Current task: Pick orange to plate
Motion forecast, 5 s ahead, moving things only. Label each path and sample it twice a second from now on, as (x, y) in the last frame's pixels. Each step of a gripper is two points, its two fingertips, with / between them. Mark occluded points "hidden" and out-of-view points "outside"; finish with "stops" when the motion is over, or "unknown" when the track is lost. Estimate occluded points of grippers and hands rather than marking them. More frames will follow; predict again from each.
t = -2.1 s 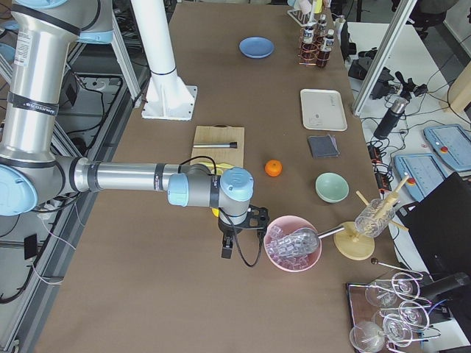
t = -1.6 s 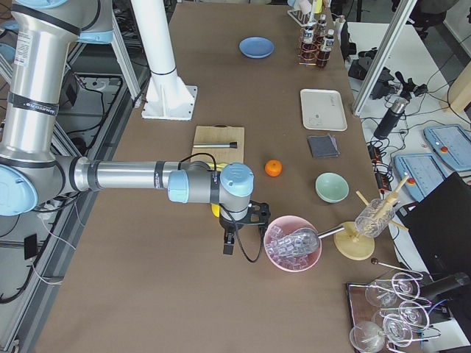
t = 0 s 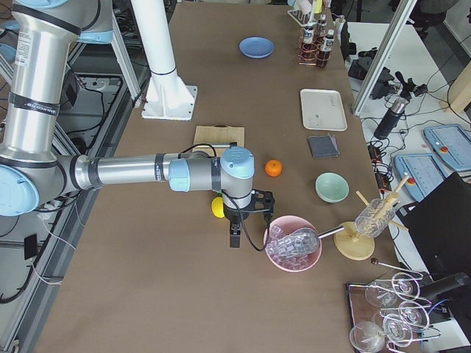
robot's left gripper: outside outside outside outside outside outside/(263, 1) (263, 18)/(261, 22) (260, 30)/(259, 34) (259, 35)/(257, 39) (257, 39)/(256, 41) (257, 41)/(257, 41)
robot's right gripper: (237, 222)/(236, 246) (239, 221)/(239, 245) (238, 223)/(238, 246) (238, 223)/(238, 246) (247, 214)/(248, 236) (255, 204)/(258, 227) stops

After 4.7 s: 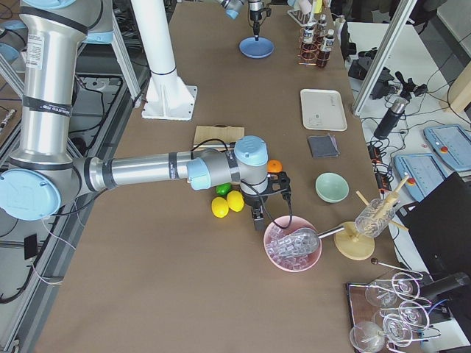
blue plate: (256, 47) (255, 48) (269, 54) (269, 77) (265, 92) (263, 98) (260, 103) stops
robot's left gripper: (257, 40)/(256, 41) (257, 41)/(257, 41) (266, 46)/(266, 46) (266, 69)/(267, 70) (257, 88)/(257, 88) (255, 93)/(255, 94) (264, 75)/(266, 79) (272, 40)/(273, 46) (273, 9)/(271, 15) (270, 2)/(268, 7) (270, 2)/(267, 7)
robot's right gripper: (255, 206)/(259, 228) (255, 206)/(259, 228) (255, 206)/(259, 228) (255, 206)/(259, 229) (255, 206)/(259, 228) (255, 204)/(259, 227) (265, 191)/(270, 213) (275, 163)/(279, 182) (279, 145)/(282, 162) (285, 149)/(288, 165) (282, 159)/(285, 174)

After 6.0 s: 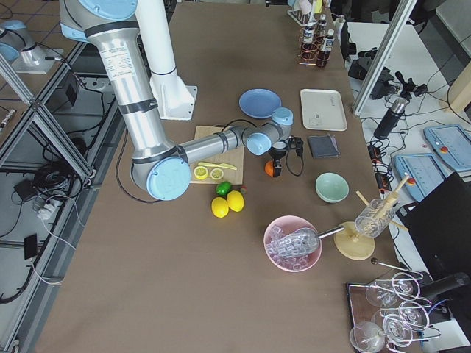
orange: (273, 168) (271, 142) (269, 117) (265, 112) (261, 107) (257, 102) stops
robot's left gripper: (270, 2)/(267, 7) (270, 2)/(267, 7) (268, 2)/(266, 8) (263, 3)/(261, 8) (261, 2)/(259, 7) (259, 1)/(257, 6) (256, 0)/(255, 5) outside/(254, 4) outside/(255, 1) outside outside
robot's right gripper: (273, 162)/(275, 176) (272, 148)/(273, 159) (270, 114)/(268, 124) (264, 99)/(262, 108) (259, 100)/(257, 108) (259, 99)/(256, 108) (269, 97)/(267, 109) (293, 119)/(296, 132) (302, 166)/(310, 183) (285, 225)/(297, 248) (253, 256)/(261, 283)

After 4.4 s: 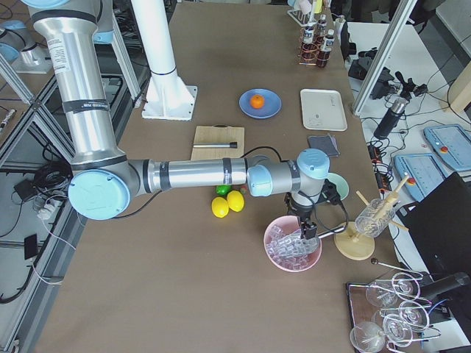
robot's right gripper: (290, 214)/(303, 236) (257, 253)/(266, 280) (247, 257)/(255, 284) (251, 237)/(257, 263) (251, 235)/(256, 261) (250, 234)/(255, 260) (249, 235)/(254, 261) (249, 233)/(255, 259) (252, 231)/(260, 255) stops

